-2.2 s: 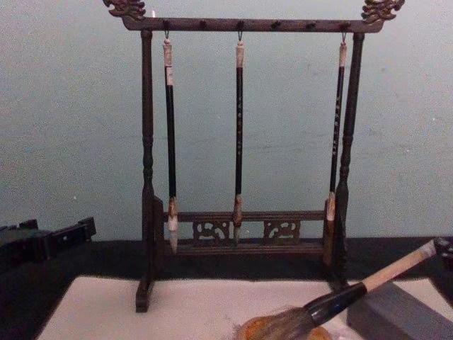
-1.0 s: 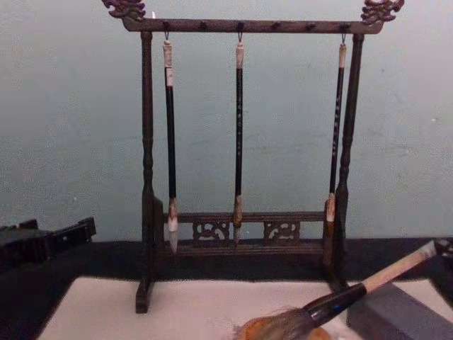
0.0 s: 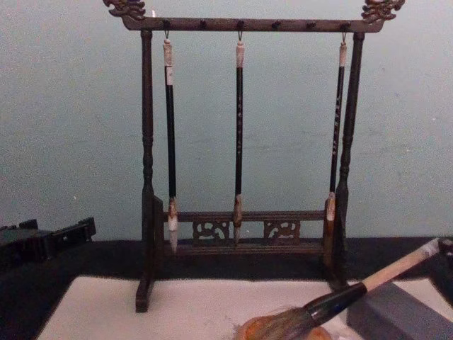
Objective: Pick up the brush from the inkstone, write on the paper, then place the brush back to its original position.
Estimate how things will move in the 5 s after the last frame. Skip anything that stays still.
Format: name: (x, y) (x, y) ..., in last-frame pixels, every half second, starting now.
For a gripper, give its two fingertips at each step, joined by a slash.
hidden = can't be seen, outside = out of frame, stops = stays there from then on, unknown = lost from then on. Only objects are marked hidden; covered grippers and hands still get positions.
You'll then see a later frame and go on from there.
robot's right gripper: (445, 241)/outside (452, 237)/outside outside outside (445, 225)/outside (447, 224)/outside (449, 221)/outside (443, 224)/outside (438, 222)/(452, 270) (432, 218)/(448, 266) (429, 218)/(445, 266)

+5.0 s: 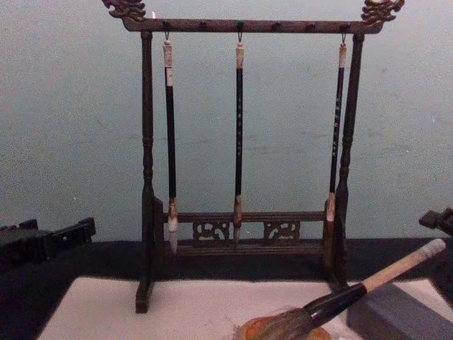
large calligraphy brush with wooden handle: (340, 300) (340, 300) (340, 300) (339, 299) (339, 299) (339, 299) (340, 298) (340, 288) (335, 258) (319, 230) (283, 248)
robot's right gripper: (429, 218)/(445, 266) (424, 216)/(440, 262) (417, 215)/(434, 261) (414, 213)/(431, 258) (416, 221)/(427, 251) (422, 233)/(425, 242) (422, 233)/(425, 242) (424, 227)/(427, 236) (424, 187)/(426, 196) (415, 125)/(416, 134) (350, 116)/(354, 123)

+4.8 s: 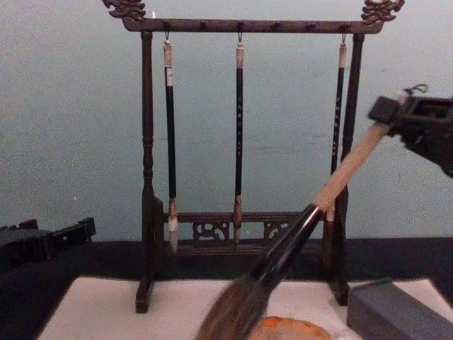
large calligraphy brush with wooden handle: (300, 229) (256, 276) (228, 295) (259, 310) (308, 312) (343, 301) (312, 261) (258, 303) (310, 331) (365, 297) (293, 246)
robot's right gripper: (381, 107)/(385, 116) (301, 136)/(308, 139) (268, 152)/(275, 154) (292, 189)/(299, 191) (338, 200)/(344, 202) (404, 186)/(409, 189) (384, 100)/(388, 107) (304, 172)/(309, 176) (357, 204)/(362, 207) (422, 175)/(426, 179) (381, 98)/(385, 105)

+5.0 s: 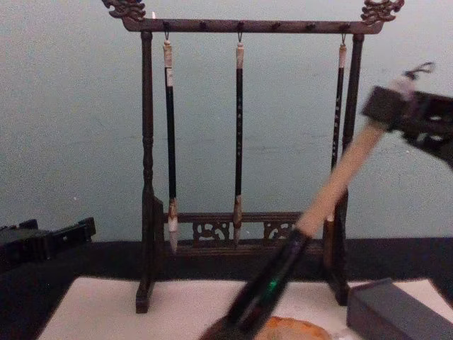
large calligraphy brush with wooden handle: (293, 246) (298, 303) (327, 329) (358, 276) (352, 235) (351, 251) (355, 276) (360, 291) (362, 297) (364, 302) (365, 303)
robot's right gripper: (381, 98)/(385, 105) (323, 186)/(328, 190) (377, 205)/(382, 209) (433, 170)/(436, 176) (442, 120)/(445, 129) (433, 152)/(436, 160) (436, 190)/(440, 198) (441, 209)/(445, 216) (446, 222)/(451, 229) (448, 231)/(452, 238) (445, 228)/(452, 240)

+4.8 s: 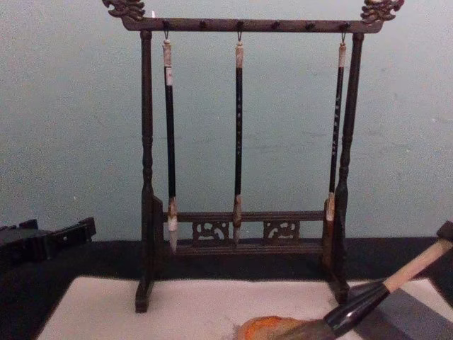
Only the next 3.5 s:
robot's right gripper: (448, 231)/(452, 238) (441, 225)/outside (442, 223)/outside (442, 240)/outside outside outside (445, 244)/outside (409, 242)/outside

